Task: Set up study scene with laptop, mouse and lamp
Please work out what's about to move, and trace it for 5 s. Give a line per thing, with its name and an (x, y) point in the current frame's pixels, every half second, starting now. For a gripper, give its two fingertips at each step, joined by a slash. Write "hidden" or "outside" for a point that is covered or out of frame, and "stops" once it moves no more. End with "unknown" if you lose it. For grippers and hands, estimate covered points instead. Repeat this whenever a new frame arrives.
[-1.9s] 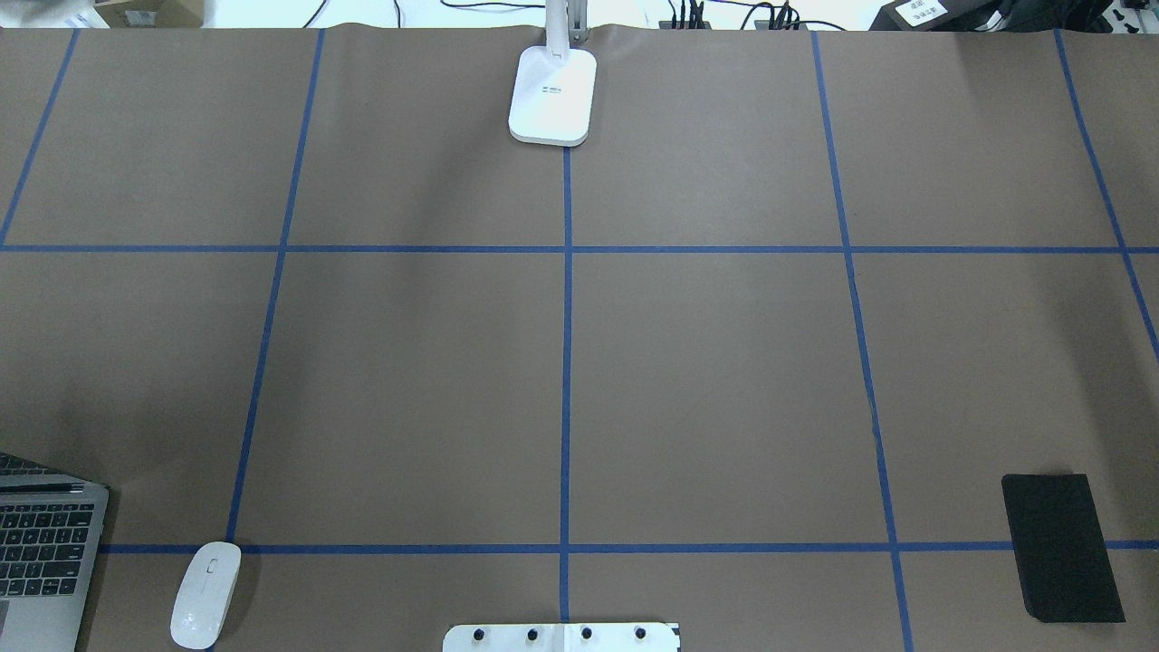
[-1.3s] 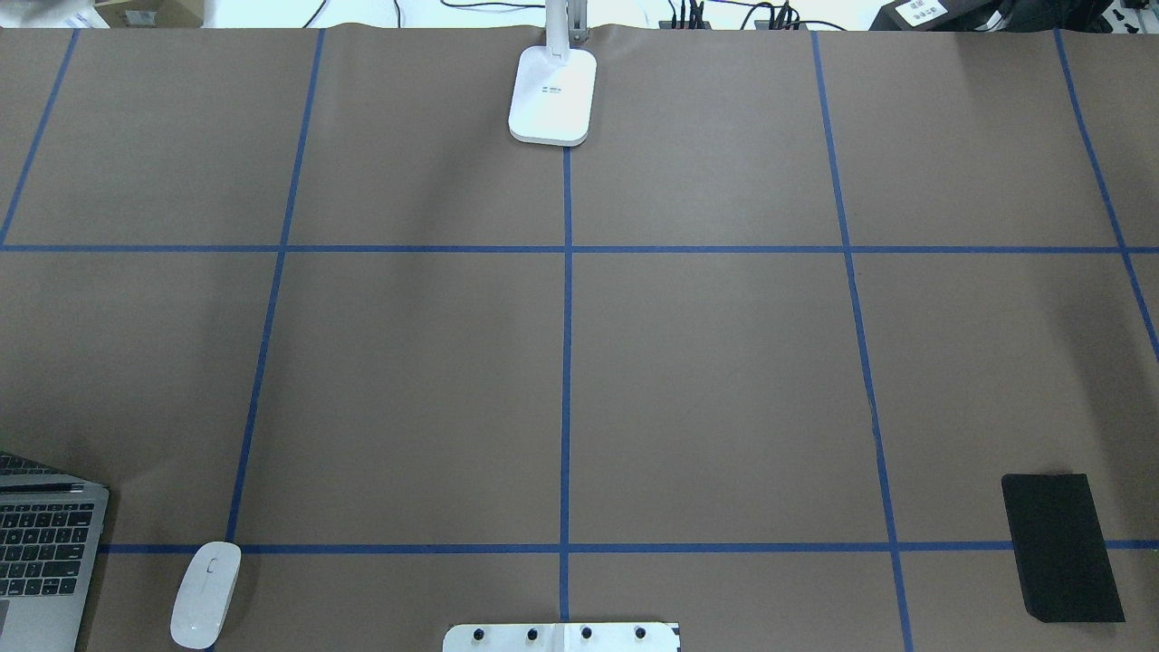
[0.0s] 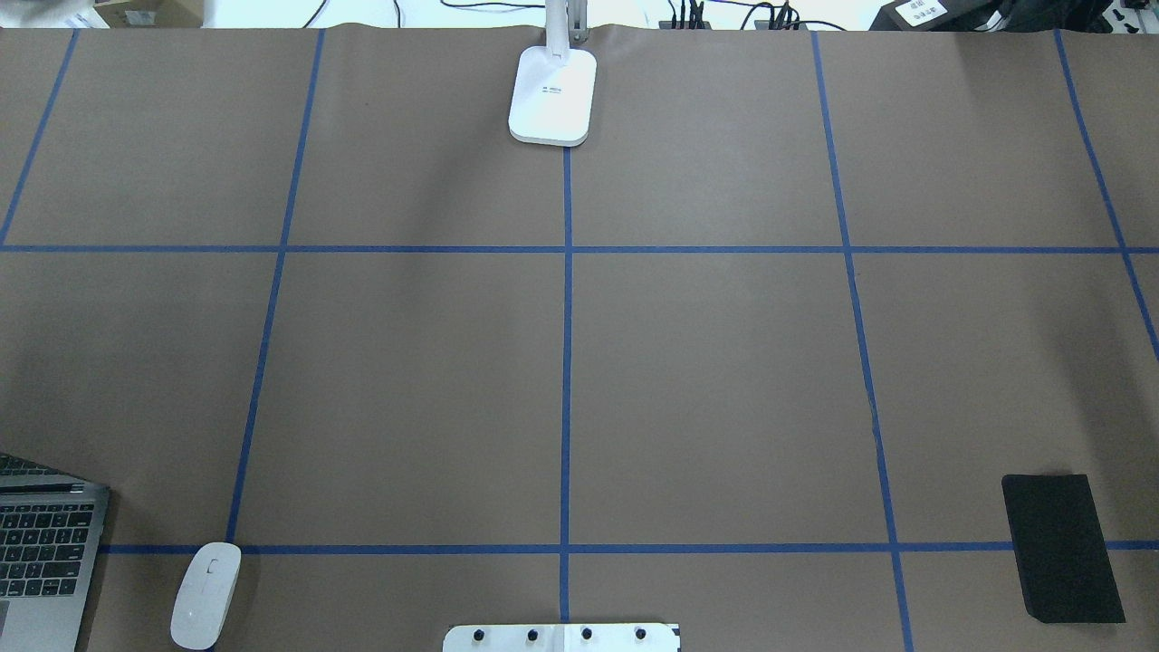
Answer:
open grey laptop: (18, 551) (18, 551) (18, 551) (18, 551) (18, 551) (18, 550) (19, 547) (26, 547) (51, 527) (97, 457) (139, 343)

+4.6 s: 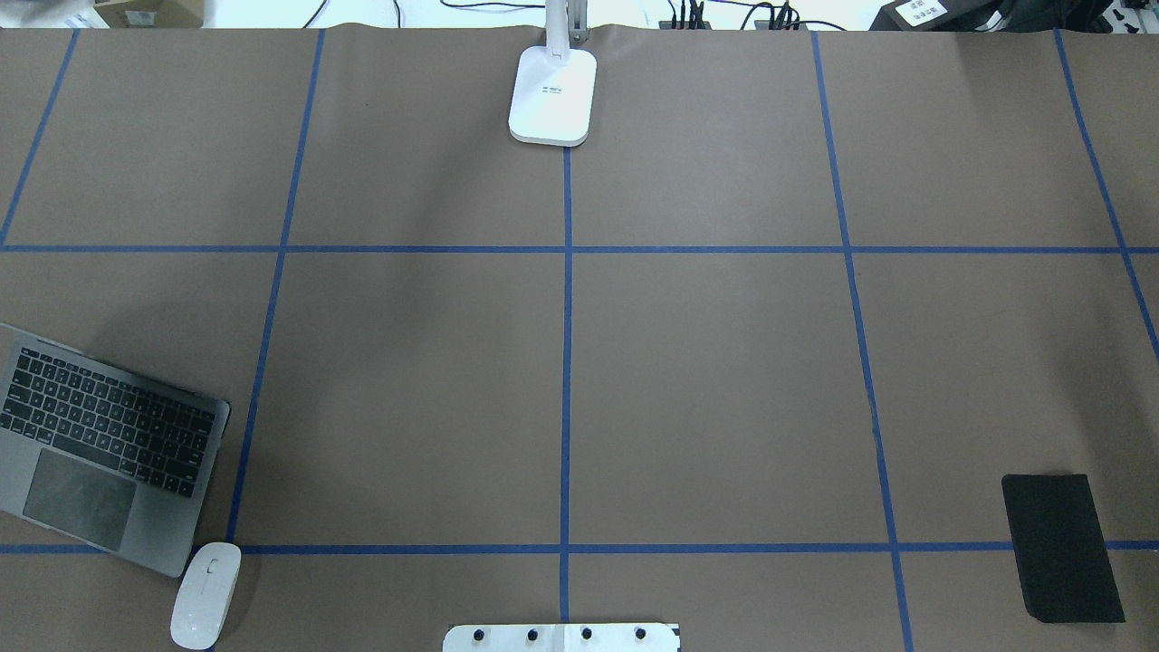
open grey laptop: (103, 447) (145, 326) (193, 260) (242, 213) (294, 200) (351, 217) (382, 200) (416, 192) (451, 189) (460, 169) (490, 165)
robot's left gripper: outside outside (26, 91)/(29, 86) (132, 85)/(135, 80) (199, 62)/(202, 57) (283, 90)/(285, 86) (327, 86)/(329, 82) (377, 76)/(378, 72) (412, 83)/(413, 78) (421, 69)/(421, 65) (456, 81)/(456, 76)

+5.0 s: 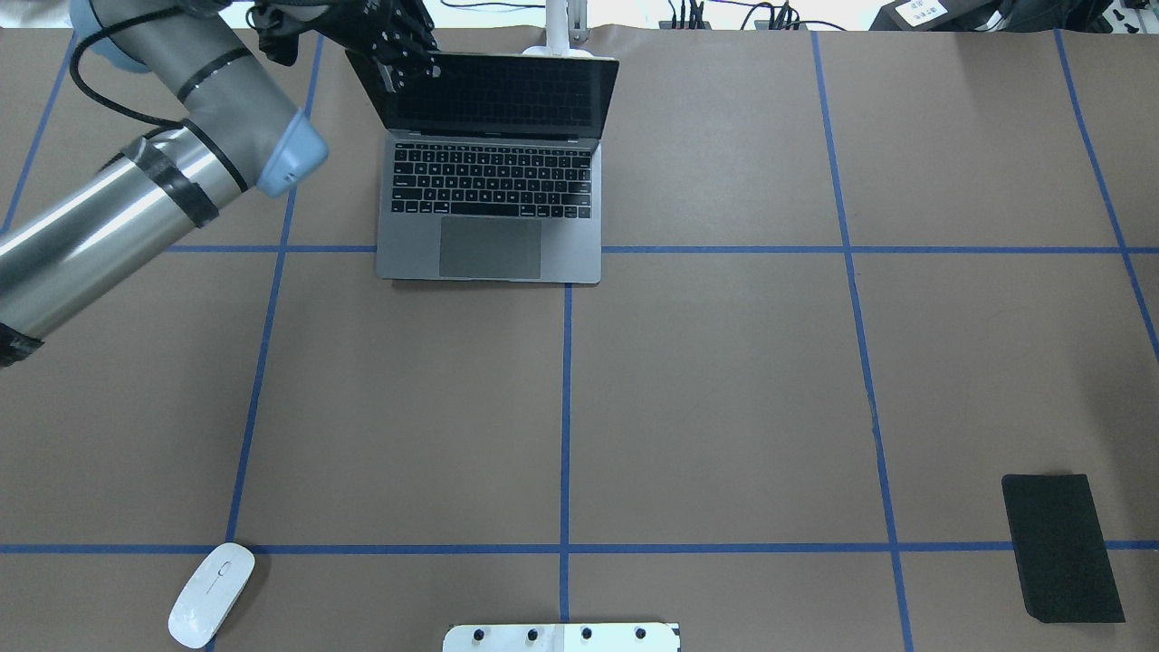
open grey laptop: (489, 163) (499, 187) (469, 181) (465, 175) stops
robot's left gripper: (453, 78)/(453, 74) (461, 108)/(461, 104) (431, 99)/(432, 95) (428, 97)/(430, 81) (374, 93)/(389, 20) (208, 51)/outside (52, 102)/(90, 40) outside outside outside outside
robot's right gripper: outside outside outside outside outside outside outside outside outside outside (1130, 499)/outside

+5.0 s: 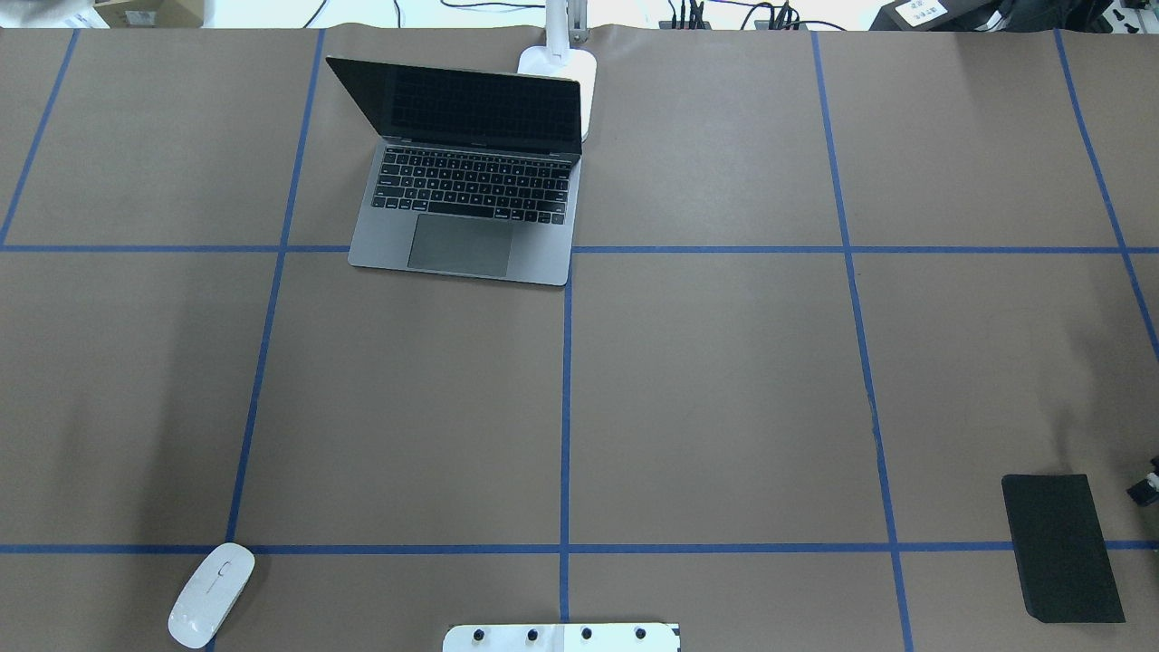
black mouse pad: (1063, 549) (1063, 549) (1063, 549) (1061, 549) (1056, 550) (1053, 553) (1044, 555) (1038, 546) (1038, 460) (943, 386) (842, 314)
robot's right gripper: (1133, 498)/outside (1084, 506)/(1123, 510) (1064, 505)/(1110, 512) (1038, 501)/(1089, 511) (1028, 497)/(1078, 507) (1028, 499)/(1072, 507) (1044, 506)/(1050, 507) (1044, 496)/(1045, 497) (1056, 412)/(1057, 413) (993, 276)/(994, 276) (863, 188)/(864, 188)

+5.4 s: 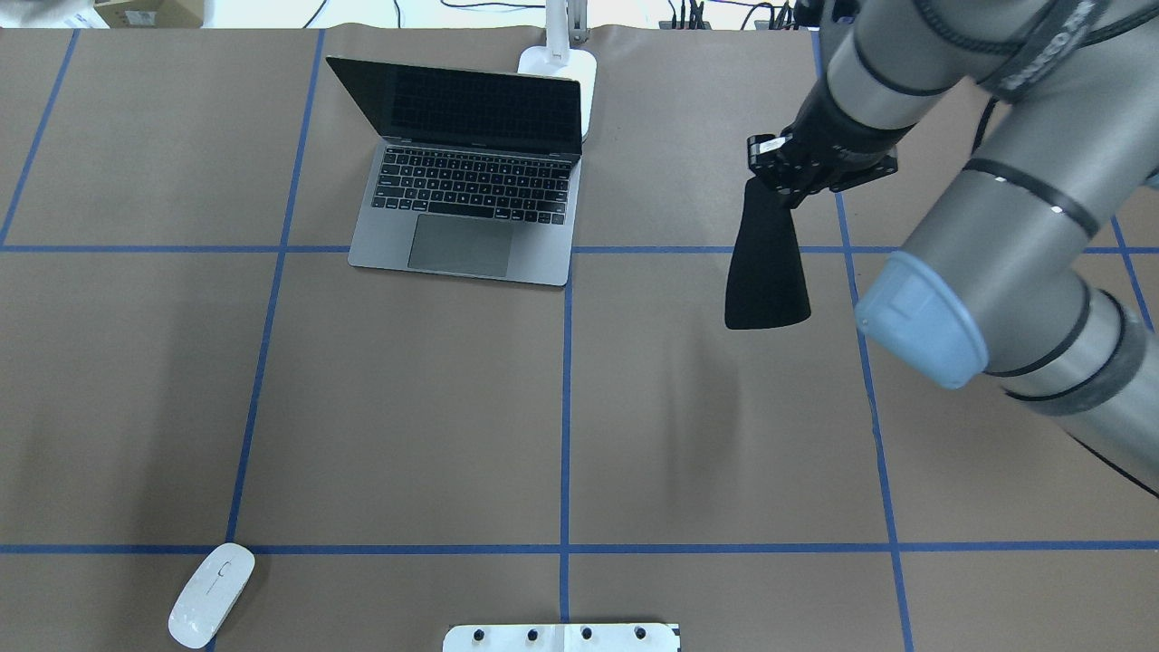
black mouse pad: (766, 259) (710, 241) (728, 233) (735, 273) stops
robot's left gripper: outside outside outside outside outside outside outside/(26, 327) (81, 409)/(152, 410) (152, 478)/(220, 490) (182, 557)/(249, 577) (169, 582)/(236, 607)
robot's right gripper: (784, 200)/(786, 200) (720, 184)/(722, 184) (757, 165)/(775, 162) (739, 161)/(816, 151) (750, 189)/(833, 179) (808, 240)/(889, 229) (912, 296)/(988, 275) (993, 305)/(1064, 277) (1038, 300)/(1102, 271) stops

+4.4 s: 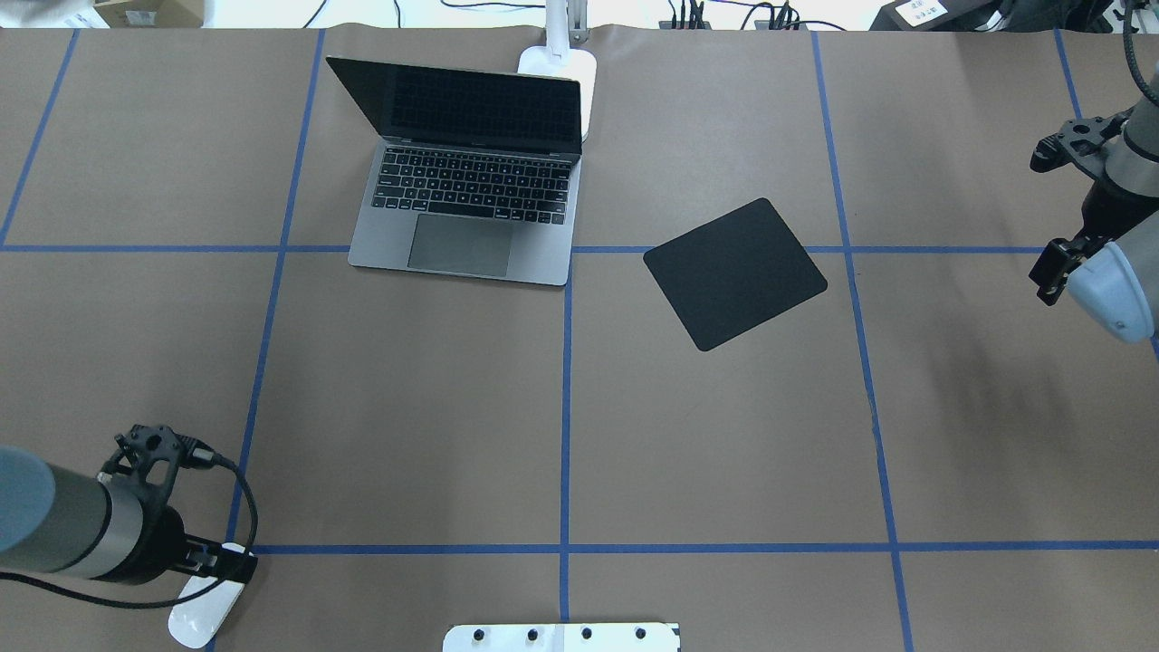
white computer mouse: (210, 594) (210, 594) (213, 591) (236, 564) (259, 537) (334, 472) (443, 407) (563, 350) (657, 300) (697, 286) (708, 302)
robot's left gripper: (183, 550)/(250, 569) (169, 581)/(236, 605) (170, 589)/(234, 615) (188, 589)/(230, 607) (228, 561)/(270, 578) (302, 472)/(348, 481) (421, 417)/(472, 418) (543, 364)/(592, 358) (635, 316)/(681, 305) (676, 300)/(720, 288) (681, 299)/(724, 287)
robot's right gripper: (1044, 301)/(1107, 273) (1043, 301)/(1105, 274) (1039, 299)/(1100, 272) (1039, 298)/(1100, 272) (1060, 287)/(1121, 262) (1125, 264)/outside outside outside outside outside outside

